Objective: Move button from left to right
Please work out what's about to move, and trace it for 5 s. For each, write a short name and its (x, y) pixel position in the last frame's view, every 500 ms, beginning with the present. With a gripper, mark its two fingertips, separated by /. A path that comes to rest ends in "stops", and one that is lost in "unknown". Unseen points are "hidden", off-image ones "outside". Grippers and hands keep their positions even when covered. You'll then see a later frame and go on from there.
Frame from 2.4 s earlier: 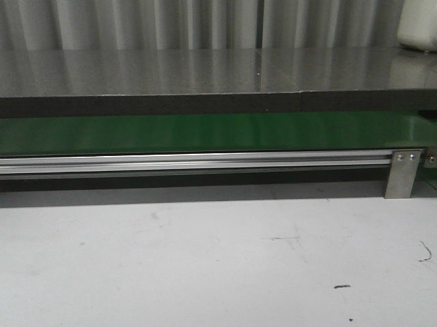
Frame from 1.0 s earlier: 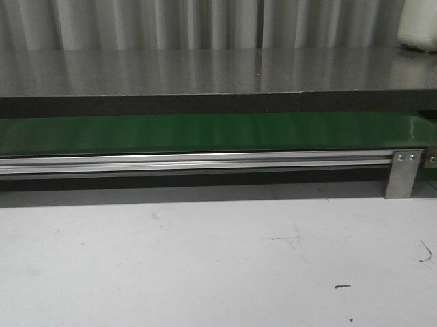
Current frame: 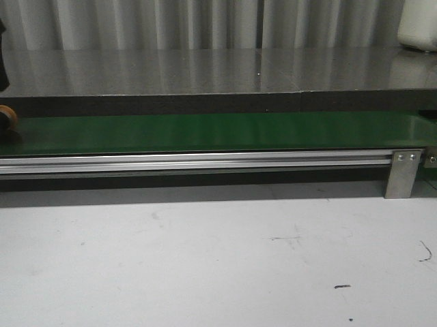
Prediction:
black push button with orange cap: (1, 123) (22, 124) (50, 124) (80, 123) (112, 122) (143, 122) (172, 121) (203, 121) (233, 120) (263, 120) (295, 119)
left gripper: (3, 90)/(0, 89) (12, 54)/(0, 53) outside outside outside outside outside outside outside outside outside

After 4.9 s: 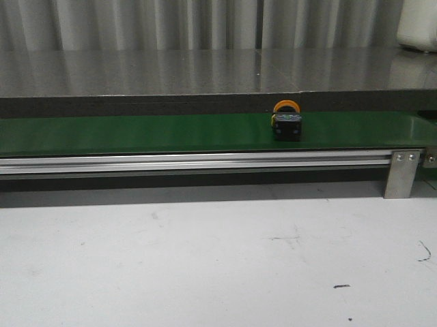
black push button with orange cap: (287, 119) (317, 118) (348, 118) (373, 115) (379, 106) hidden hidden hidden hidden hidden hidden
right gripper: outside outside (372, 83)/(430, 86) (343, 117)/(397, 119) (361, 119)/(395, 116) outside outside outside outside outside outside

